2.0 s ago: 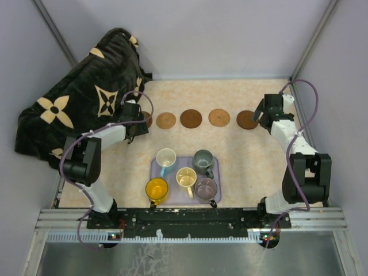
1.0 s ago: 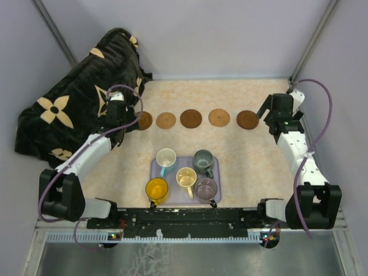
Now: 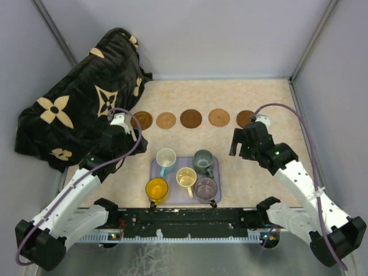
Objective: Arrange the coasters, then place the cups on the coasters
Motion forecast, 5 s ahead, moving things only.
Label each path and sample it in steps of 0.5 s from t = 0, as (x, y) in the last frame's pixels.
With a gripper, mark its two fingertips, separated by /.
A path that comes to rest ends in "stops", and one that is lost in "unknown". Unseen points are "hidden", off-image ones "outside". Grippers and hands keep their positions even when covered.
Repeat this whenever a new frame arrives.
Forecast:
grey-green mug: (203, 162) (203, 162) (203, 162) (203, 162) (204, 162) (205, 157) (213, 140) (242, 117) (249, 110) stops
robot's left gripper: (131, 144)/(146, 141) (133, 149)/(148, 146) (132, 150)/(147, 147) (133, 151)/(147, 149) (133, 152)/(147, 149) (133, 151)/(147, 149) (133, 151)/(147, 149) (133, 151)/(147, 148) (134, 149)/(148, 146) stops
robot's right gripper: (233, 149)/(253, 152) (214, 168)/(232, 167) (206, 170)/(222, 169) (203, 172)/(216, 170) (207, 173)/(210, 173) (211, 171)/(214, 171) (213, 149)/(215, 148) (241, 126)/(244, 126) (249, 119)/(251, 120) stops

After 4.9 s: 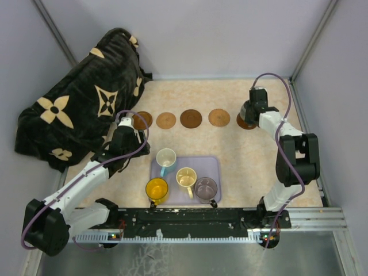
robot's right gripper: (249, 120)/(252, 121) (249, 122)/(252, 122) (248, 121)/(251, 121) (248, 122)/(251, 122) (245, 119)/(258, 121) (243, 120)/(259, 123) (241, 125)/(257, 127) (240, 122)/(257, 124) (240, 121)/(259, 124) (246, 113)/(266, 118) (223, 142)/(241, 142)

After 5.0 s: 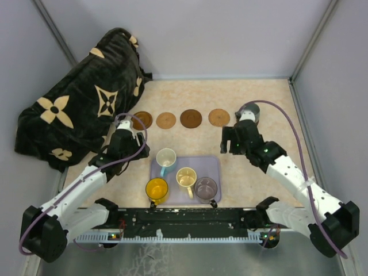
purple mug with black handle: (206, 190) (206, 190) (206, 190) (205, 188) (206, 179) (208, 175) (209, 171) (209, 170) (209, 170) hidden hidden
robot's right gripper: (222, 145)/(239, 144) (217, 171)/(226, 170) (210, 183)/(219, 180) (212, 182)/(215, 181) (216, 174)/(217, 174) (213, 165)/(218, 163) (212, 160)/(221, 158) (210, 159)/(226, 157) (209, 178)/(223, 175) (209, 182)/(222, 179) (213, 181)/(218, 180)

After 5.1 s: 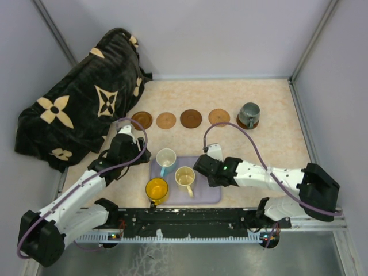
robot's right gripper: (214, 180)/(216, 179) (213, 173)/(216, 173) (219, 146)/(222, 146) (224, 124)/(226, 124) (220, 124)/(222, 124) (220, 122)/(223, 122) (220, 122)/(223, 122) (220, 122)/(223, 122) (221, 123)/(223, 123) (220, 124)/(223, 124) (218, 123)/(225, 124)

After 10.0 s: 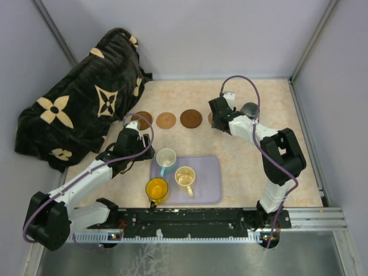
robot's left gripper: (141, 153)/(154, 151) (141, 153)/(154, 151) (141, 153)/(154, 151) (141, 153)/(154, 151) (140, 153)/(153, 151) (142, 156)/(155, 155) (143, 161)/(156, 162) (143, 162)/(156, 163) (143, 163)/(156, 163) (143, 162)/(156, 162) (141, 157)/(155, 157)
robot's right gripper: (219, 124)/(227, 124) (219, 124)/(228, 124) (220, 125)/(228, 126) (217, 126)/(230, 127) (210, 126)/(226, 126) (194, 168)/(209, 164) (189, 190)/(204, 184) (188, 196)/(201, 190) (190, 190)/(194, 189) (198, 181)/(200, 180) (203, 135)/(205, 135)

